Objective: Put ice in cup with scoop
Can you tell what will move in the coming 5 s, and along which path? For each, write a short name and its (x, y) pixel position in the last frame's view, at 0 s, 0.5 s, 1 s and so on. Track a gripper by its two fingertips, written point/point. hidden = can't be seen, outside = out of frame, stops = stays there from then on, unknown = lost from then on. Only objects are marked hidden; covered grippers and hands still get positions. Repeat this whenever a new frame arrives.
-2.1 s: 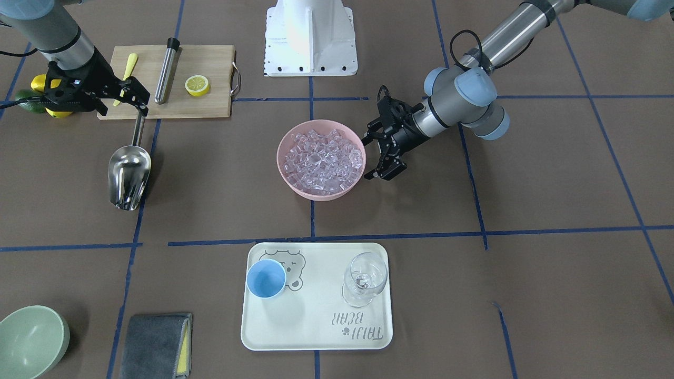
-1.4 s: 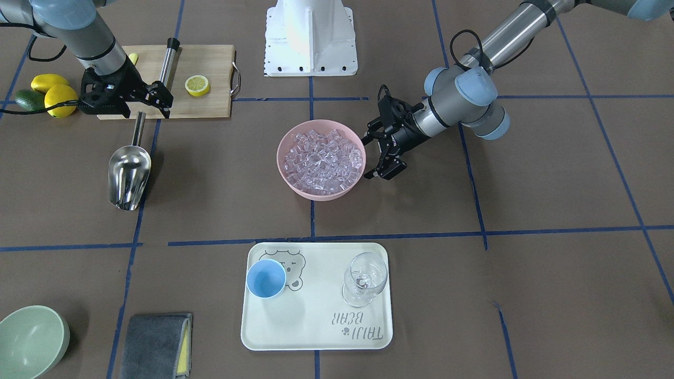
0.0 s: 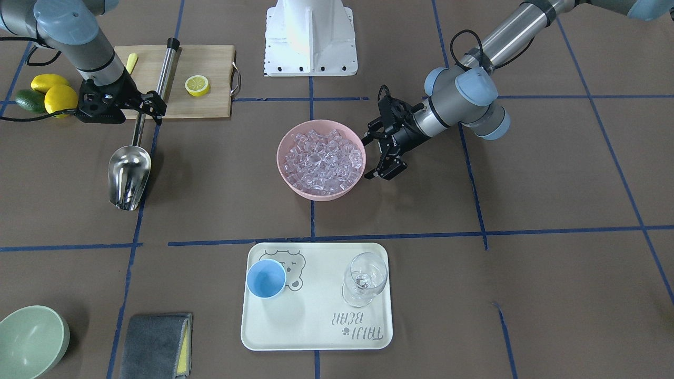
metal scoop: (131, 168) (131, 168) (131, 168) (132, 168) (139, 167) (153, 165) (179, 153) (208, 138) (236, 127) (260, 125) (278, 125)
robot's right gripper: (159, 123)/(122, 121) (158, 127)/(127, 126) (156, 126)/(129, 124) (147, 125)/(139, 125) (150, 121)/(141, 121) (148, 123)/(139, 125) (150, 127)/(143, 133) (177, 106)/(169, 111) (189, 82)/(182, 87) (220, 76)/(214, 82) (236, 80)/(230, 86)

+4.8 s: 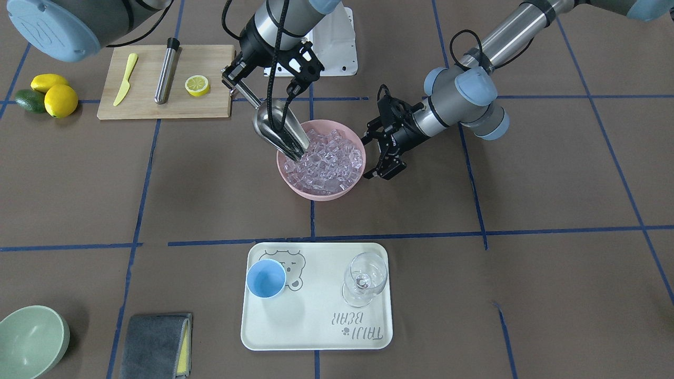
metal scoop: (276, 124) (283, 128) (289, 131) (297, 138) (305, 147) (306, 150) (304, 151) (296, 148) (282, 149) (249, 161) (236, 190)
cluster of clear ice cubes: (329, 164) (329, 164) (329, 164) (331, 167) (335, 172) (333, 170) (328, 167) (321, 163) (307, 165) (271, 184) (255, 213)
single clear ice cube: (352, 171) (352, 171) (352, 171) (354, 172) (359, 174) (385, 186) (409, 197) stops
robot's right gripper: (233, 79)/(227, 84) (242, 82)/(237, 88) (248, 85)/(243, 90) (259, 99)/(254, 105) (262, 114)/(257, 119) (264, 124)/(259, 130) (255, 124)/(250, 130) (252, 121)/(247, 126) (239, 117)/(233, 123) (215, 118)/(206, 123) (201, 134)/(191, 139)

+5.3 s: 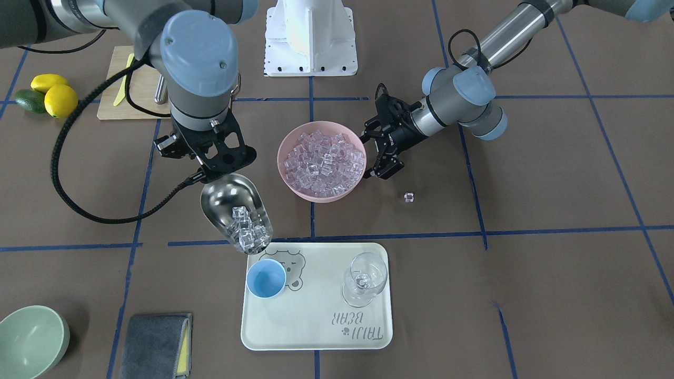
metal scoop: (231, 205) (229, 215) (228, 225) (224, 224) (219, 220) (216, 218) (215, 218) (206, 225) (197, 232) (188, 240) (142, 213)
cluster of clear ice cubes: (247, 228) (247, 240) (247, 251) (255, 264) (265, 277) (270, 282) stops
robot's right gripper: (202, 149)/(192, 154) (205, 177)/(195, 181) (188, 173)/(179, 179) (175, 162)/(165, 168) (170, 161)/(161, 168) (167, 161)/(157, 168) (165, 161)/(155, 168) (159, 156)/(149, 163) (159, 157)/(149, 165) (156, 168)/(144, 173) (131, 155)/(119, 157)

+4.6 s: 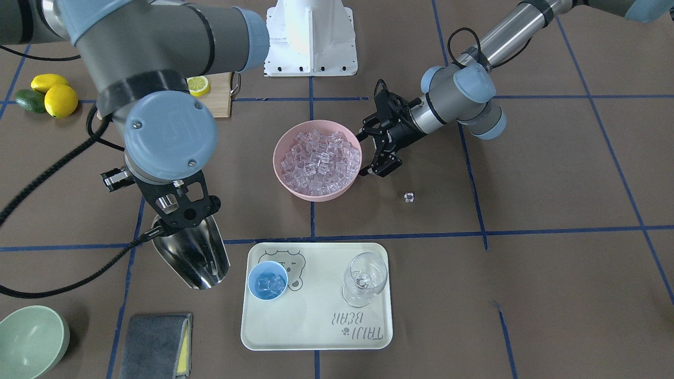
metal scoop: (186, 241) (135, 209) (103, 184) (109, 172) (114, 161) (120, 156) (126, 157) (132, 158) stops
robot's right gripper: (154, 168)/(142, 173) (127, 151)/(115, 153) (110, 120)/(99, 120) (117, 114)/(108, 114) (135, 110)/(126, 110) (140, 110)/(132, 110) (146, 112)/(138, 112) (156, 114)/(132, 113) (149, 128)/(111, 125) (90, 157)/(44, 158) outside

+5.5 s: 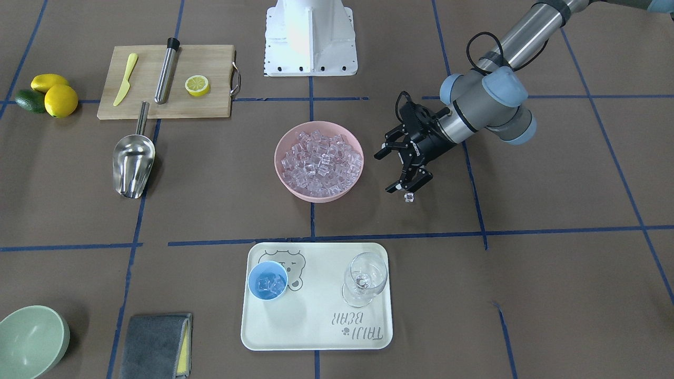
robot's left gripper: (388, 192)/(377, 161) (454, 223)/(434, 190) (559, 255)/(527, 221) outside/(642, 218) outside outside outside outside outside stops

